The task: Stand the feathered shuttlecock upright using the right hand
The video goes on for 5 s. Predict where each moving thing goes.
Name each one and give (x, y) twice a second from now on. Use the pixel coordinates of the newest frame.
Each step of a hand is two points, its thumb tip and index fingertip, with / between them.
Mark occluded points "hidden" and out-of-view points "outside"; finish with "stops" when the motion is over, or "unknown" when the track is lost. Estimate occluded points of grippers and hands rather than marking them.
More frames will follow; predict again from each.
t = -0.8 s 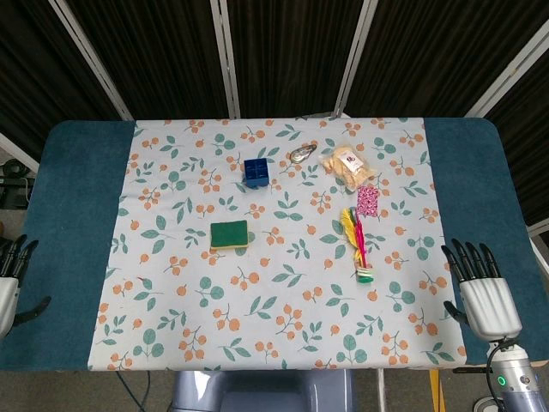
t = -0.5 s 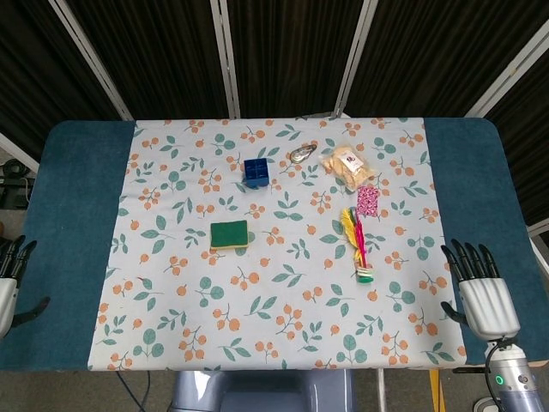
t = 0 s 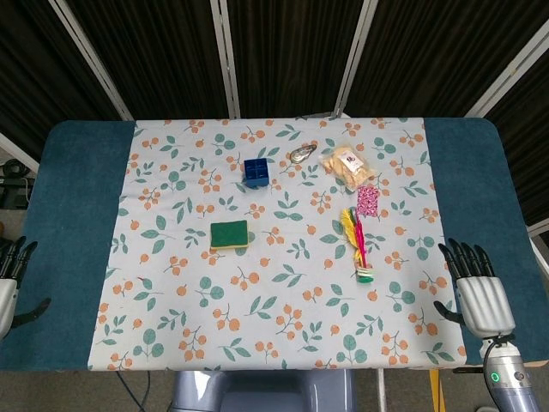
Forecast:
colourful feathered shuttlecock: (358, 243) (358, 243) (358, 243) (358, 243) (358, 243) (357, 242) (357, 241) (354, 234) (352, 223) (363, 199) (378, 212)
left robot hand: (49, 300)/(37, 242) (51, 300)/(39, 243) (55, 300)/(43, 243) stops
right robot hand: (435, 302)/(439, 245) (404, 279)/(405, 231) (373, 252)/(379, 219) (347, 228)/(357, 209) (353, 221)/(358, 214) (354, 222)/(358, 218) (355, 223)/(358, 220) (351, 218)/(355, 215) (350, 212)/(354, 208) (369, 200)/(376, 194) (384, 208)/(389, 205)

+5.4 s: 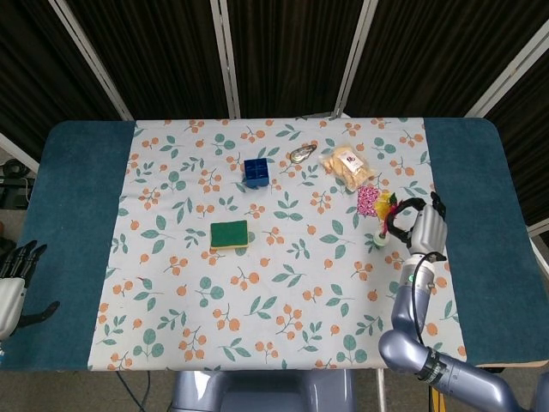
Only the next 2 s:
colourful feathered shuttlecock: (384, 216) (387, 220) (391, 228) (391, 236) (383, 249)
right robot hand: (389, 218)/(393, 215) (393, 224)/(397, 219) (397, 231)/(400, 227) (400, 239)/(407, 230) (401, 245)/(425, 215)

